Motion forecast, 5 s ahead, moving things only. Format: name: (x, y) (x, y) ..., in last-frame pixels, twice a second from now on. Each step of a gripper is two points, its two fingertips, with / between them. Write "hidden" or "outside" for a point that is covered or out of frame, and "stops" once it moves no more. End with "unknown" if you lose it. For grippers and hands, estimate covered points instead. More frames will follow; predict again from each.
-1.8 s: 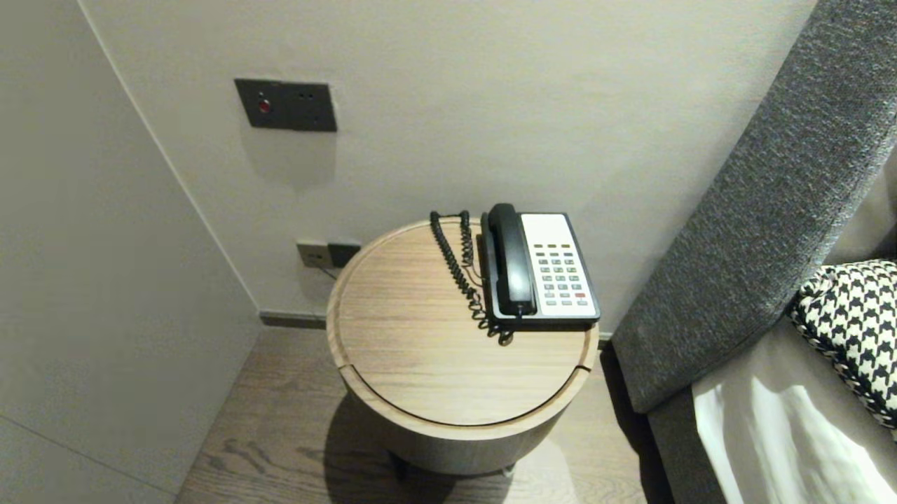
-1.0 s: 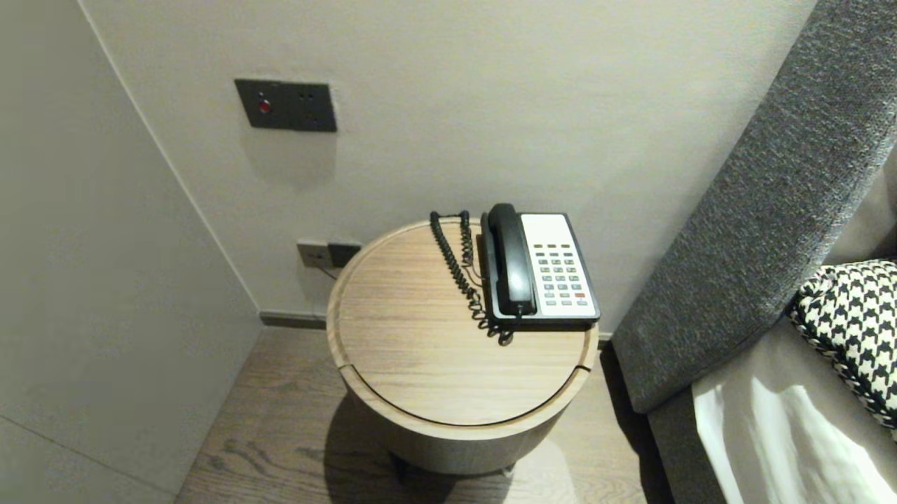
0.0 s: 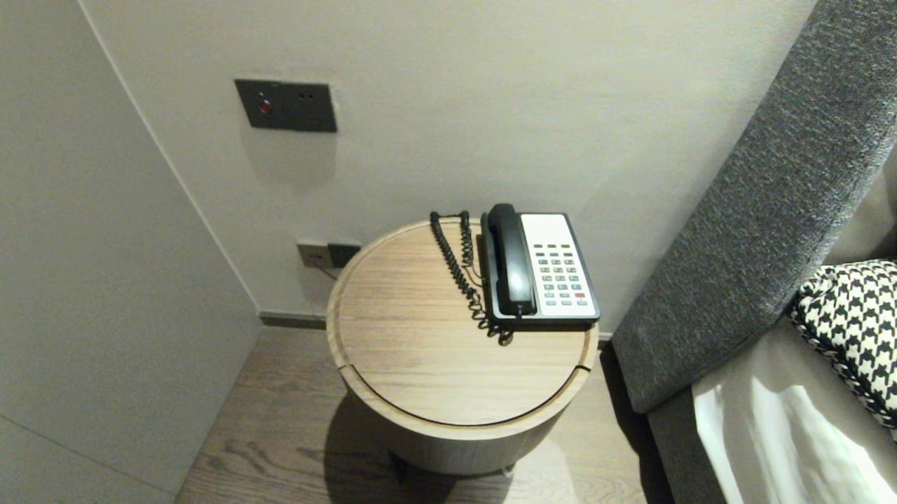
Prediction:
robot's right gripper: outside outside outside outside outside outside outside outside outside outside (723, 322)/(726, 322)

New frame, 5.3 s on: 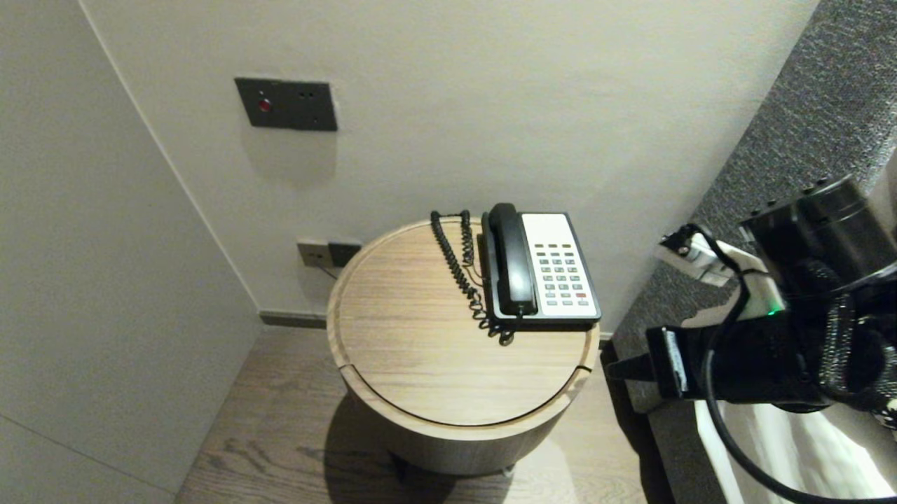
round wooden nightstand drawer: (462, 400) (462, 400) (462, 400) (462, 401) (464, 417) (467, 449) (469, 482) (469, 499) stops
gold tissue pack: hidden hidden hidden hidden hidden (474, 449) (474, 480) (474, 499) stops
robot's right gripper: (610, 367)/(612, 367) (565, 381)/(567, 381) (550, 386)/(552, 386) (545, 390)/(547, 390) (557, 410)/(559, 409) (562, 451)/(564, 451) outside outside outside (587, 464)/(589, 463) (585, 416)/(587, 414)

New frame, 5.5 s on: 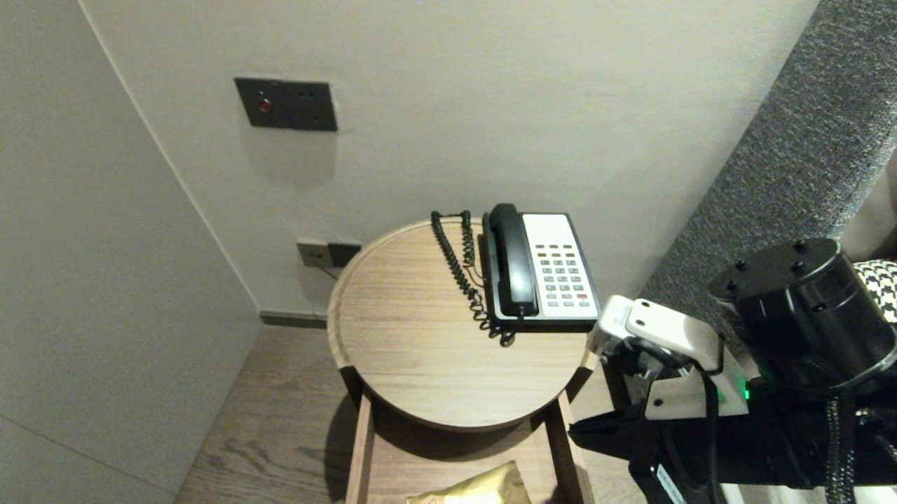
robot's right gripper: (573, 431)/(574, 428) outside outside outside outside outside/(531, 496) outside/(515, 480) outside/(500, 488) outside/(489, 479) outside/(489, 481) outside/(482, 471)

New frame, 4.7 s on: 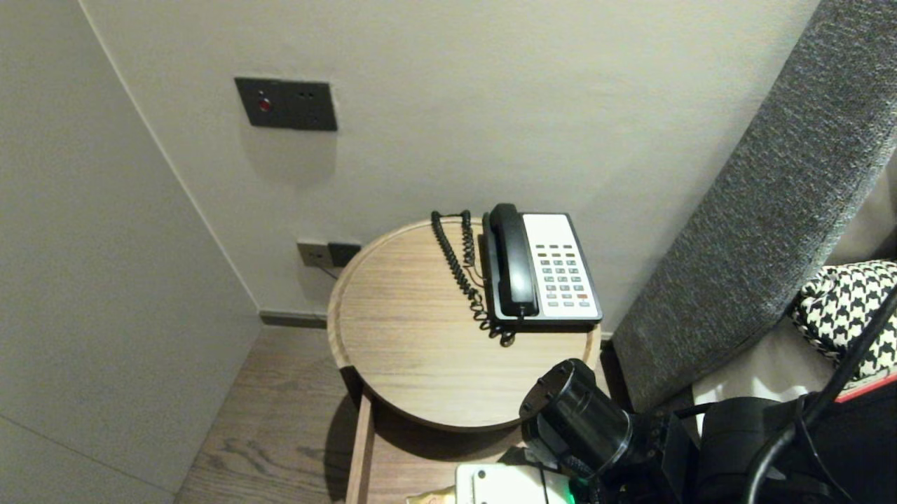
robot's right gripper: outside/(486, 479) outside/(483, 467) outside/(491, 480) outside/(505, 497) outside/(503, 497) outside outside outside/(504, 486) outside/(507, 485) outside/(514, 503) outside/(517, 488)

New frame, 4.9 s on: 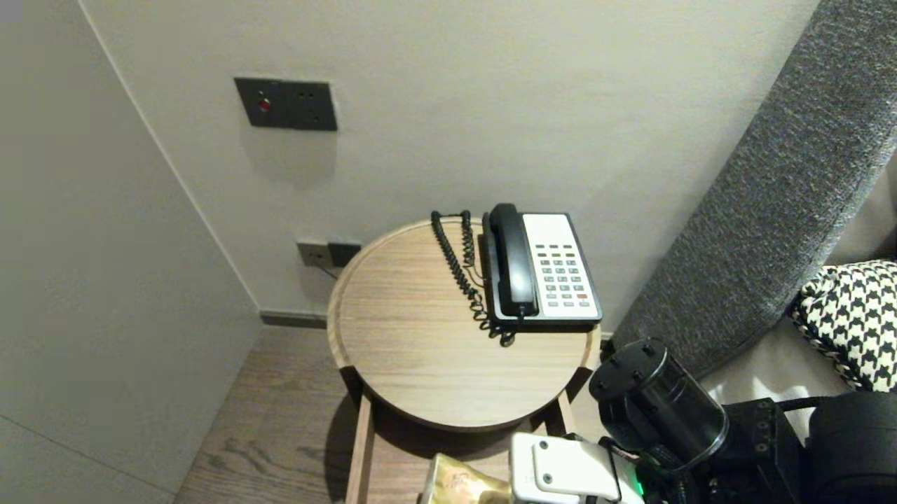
gold tissue pack: (491, 501) (491, 486) (480, 447) (454, 376) (442, 344) (441, 346) (437, 348) stops
robot's right gripper: outside/(518, 493) outside/(518, 472) (511, 480)/(515, 424) (471, 386)/(485, 346) (458, 349)/(475, 319) (454, 353)/(471, 325) (443, 357)/(461, 331) (443, 360)/(464, 330) (435, 360)/(467, 313) (455, 334)/(495, 280) (560, 313)/(574, 294)

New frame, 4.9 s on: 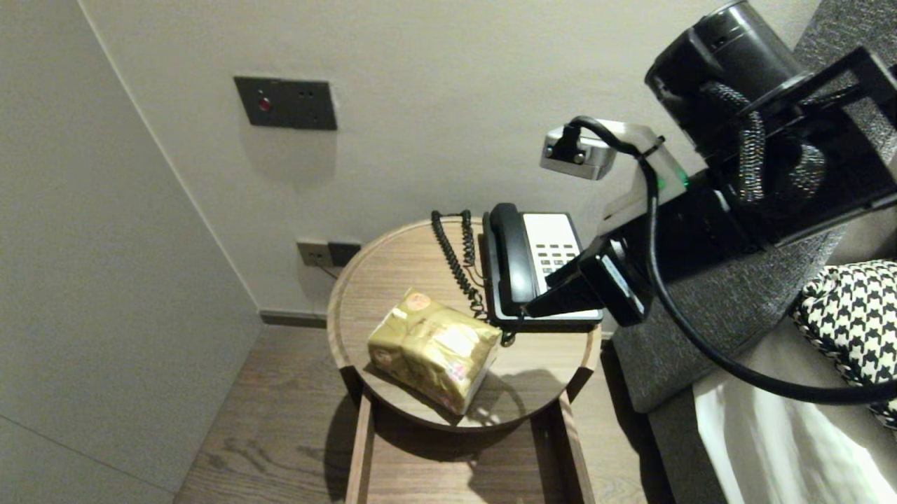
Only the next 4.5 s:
round wooden nightstand drawer: (469, 501) (469, 501) (469, 501) (469, 501) (469, 501) (469, 501) (469, 501) (468, 499) (466, 485) (464, 445)
robot's right gripper: (528, 309)/(551, 280) (645, 367)/(646, 365) outside outside outside outside outside outside outside (561, 486)/(562, 484)

